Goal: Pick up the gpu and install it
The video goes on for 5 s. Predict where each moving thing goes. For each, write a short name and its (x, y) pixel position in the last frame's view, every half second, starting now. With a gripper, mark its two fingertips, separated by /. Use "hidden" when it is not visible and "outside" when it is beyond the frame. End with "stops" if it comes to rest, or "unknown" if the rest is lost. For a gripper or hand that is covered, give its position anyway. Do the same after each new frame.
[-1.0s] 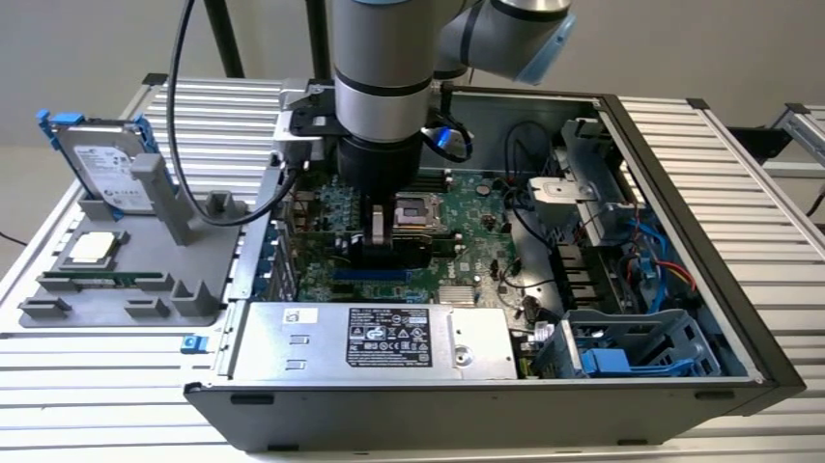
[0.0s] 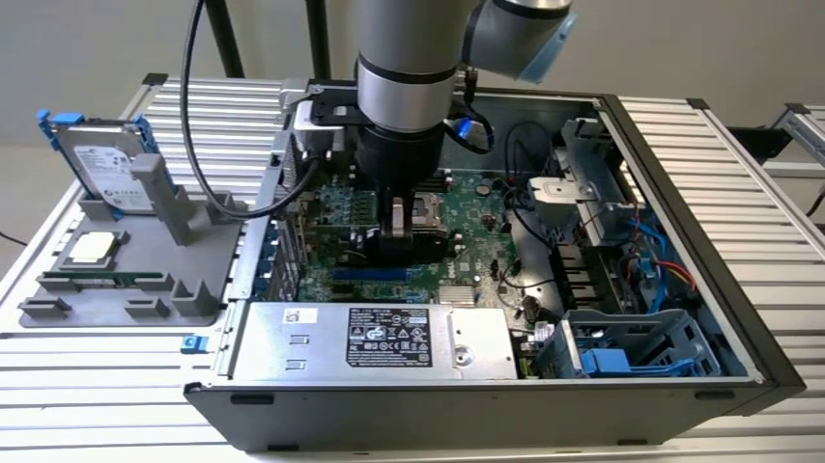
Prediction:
black graphics card: (387, 246) (384, 247) (382, 248) (379, 249) (376, 250) (375, 250) (373, 250) stops
gripper: (388, 249)/(388, 249) (388, 250)/(388, 250) (384, 252)/(384, 252) (381, 253)/(381, 253) (380, 254)/(380, 254) (379, 255)/(379, 255) (378, 255)/(378, 255) stops

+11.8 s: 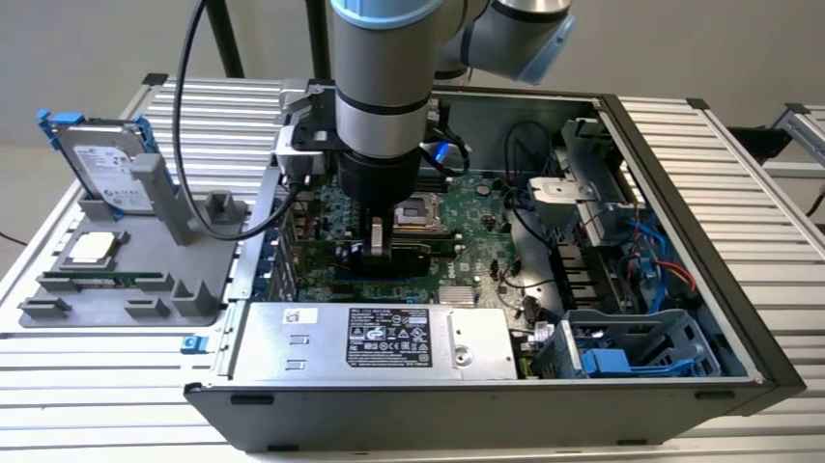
gripper: (372, 264)/(372, 264) (372, 265)/(372, 265) (372, 268)/(372, 268) (372, 269)/(372, 269) (372, 235)/(373, 293) (372, 235)/(373, 293) (372, 235)/(373, 292) (372, 223)/(373, 281) (373, 246)/(373, 246) (373, 234)/(373, 234) (373, 233)/(373, 233)

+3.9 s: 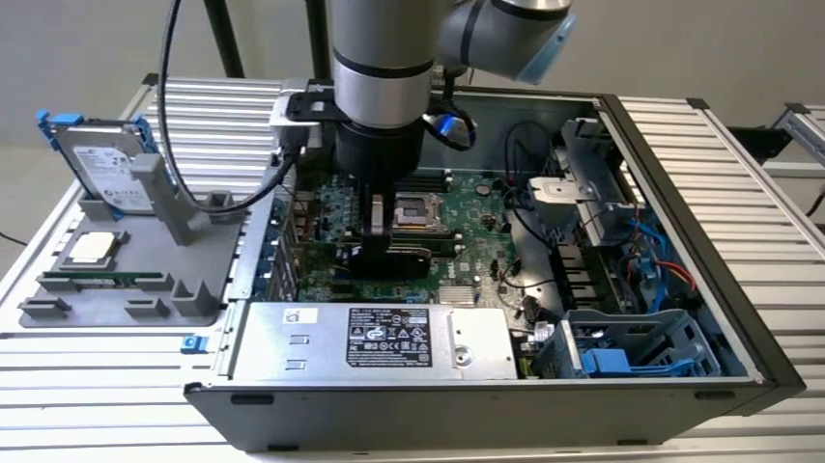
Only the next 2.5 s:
gripper: (373, 222)/(373, 266) (373, 235)/(373, 235) stops

